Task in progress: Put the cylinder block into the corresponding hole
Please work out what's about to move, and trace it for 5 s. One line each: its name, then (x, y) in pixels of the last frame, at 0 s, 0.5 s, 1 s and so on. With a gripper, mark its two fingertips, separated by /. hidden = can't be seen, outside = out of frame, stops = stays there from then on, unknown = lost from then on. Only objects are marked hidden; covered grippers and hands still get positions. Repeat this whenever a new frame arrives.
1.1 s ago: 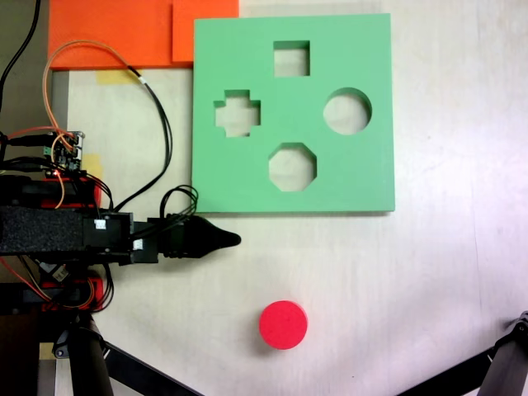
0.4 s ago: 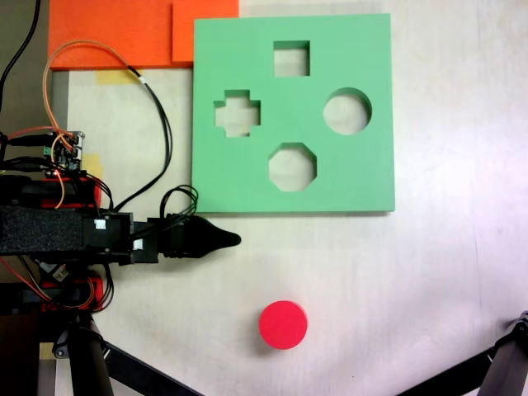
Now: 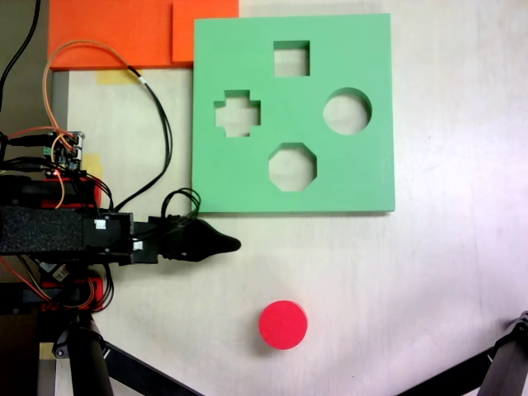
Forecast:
red cylinder block: (283, 325) (283, 325) (283, 325) (283, 325) (284, 328) (292, 330) (302, 331) (334, 296) (378, 199) (379, 111) (367, 90)
gripper: (242, 238)/(219, 234) (238, 268)/(241, 228) (227, 311)/(238, 264) (216, 346)/(238, 275) (258, 370)/(284, 299) (284, 380)/(311, 311) (309, 362)/(325, 319) (328, 347)/(341, 301) (411, 206)/(401, 158) (408, 114)/(383, 80) (399, 100)/(372, 70)

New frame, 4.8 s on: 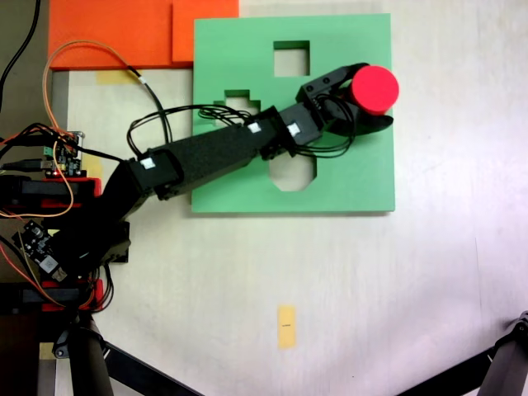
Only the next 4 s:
red cylinder block: (371, 93) (361, 86) (357, 94) (352, 102) (349, 107) stops
gripper: (402, 108)/(376, 77) (392, 99)/(364, 70) (388, 109)/(362, 80) (386, 116)/(359, 86) (371, 136)/(327, 86) (313, 147)/(309, 133) (259, 222)/(241, 226) (242, 235)/(220, 237) (242, 235)/(219, 237)

